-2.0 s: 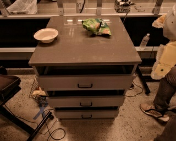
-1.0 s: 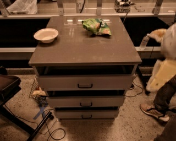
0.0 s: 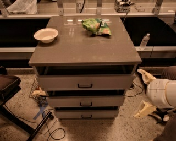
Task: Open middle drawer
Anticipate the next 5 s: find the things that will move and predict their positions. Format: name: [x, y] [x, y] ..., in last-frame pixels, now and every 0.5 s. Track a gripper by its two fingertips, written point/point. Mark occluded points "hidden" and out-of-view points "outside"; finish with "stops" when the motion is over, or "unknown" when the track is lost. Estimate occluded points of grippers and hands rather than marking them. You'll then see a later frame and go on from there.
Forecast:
robot gripper: [138, 70]/[135, 116] [137, 67]/[131, 110] [134, 72]/[127, 112] [129, 83]/[123, 119] [125, 93]/[119, 126] [121, 96]/[116, 129] [118, 96]/[113, 129] [114, 93]/[109, 124] [110, 91]/[106, 120] [109, 91]/[106, 119] [108, 93]/[106, 116]

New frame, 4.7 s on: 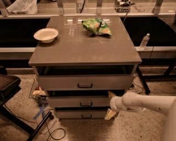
robot gripper: [108, 91]/[105, 119] [108, 94]/[106, 114] [107, 97]/[106, 110] [107, 99]/[107, 107] [106, 99]/[106, 106] [106, 99]/[106, 106] [106, 99]/[106, 106] [106, 99]/[106, 108] [107, 99]/[106, 113] [108, 94]/[107, 120] [108, 96]/[107, 117]

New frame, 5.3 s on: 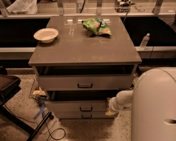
gray drawer with black handle: [86, 101] [86, 105] [86, 106] [85, 107] [85, 107] [85, 107] [85, 107] [85, 107] [85, 107] [86, 108] [86, 110]
robot gripper: [107, 99]/[106, 114] [109, 105]/[108, 114] [110, 108]/[109, 115] [110, 110]/[110, 117] [110, 110]/[110, 117] [110, 110]/[110, 119] [111, 109]/[110, 123] [113, 101]/[112, 130] [114, 101]/[111, 129] [112, 106]/[111, 128] [112, 112]/[112, 125]

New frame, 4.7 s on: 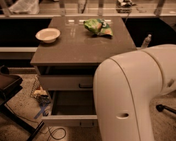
robot gripper: [112, 109]/[111, 127] [112, 114]/[112, 124] [112, 116]/[112, 122] [112, 117]/[112, 121] [112, 117]/[112, 121] [114, 116]/[113, 120] [115, 115]/[114, 119] [116, 113]/[116, 117] [116, 109]/[116, 113] [117, 108]/[117, 112] [115, 112]/[116, 116]

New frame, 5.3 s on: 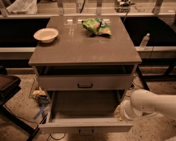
robot gripper: [115, 112]/[115, 116] [117, 115]/[117, 118] [118, 116]/[119, 120] [114, 114]/[114, 117] [114, 115]/[114, 118] [116, 116]/[116, 119] [122, 119]/[122, 123] [124, 119]/[123, 123] [126, 118]/[125, 122] [128, 118]/[127, 121] [129, 113]/[129, 116]

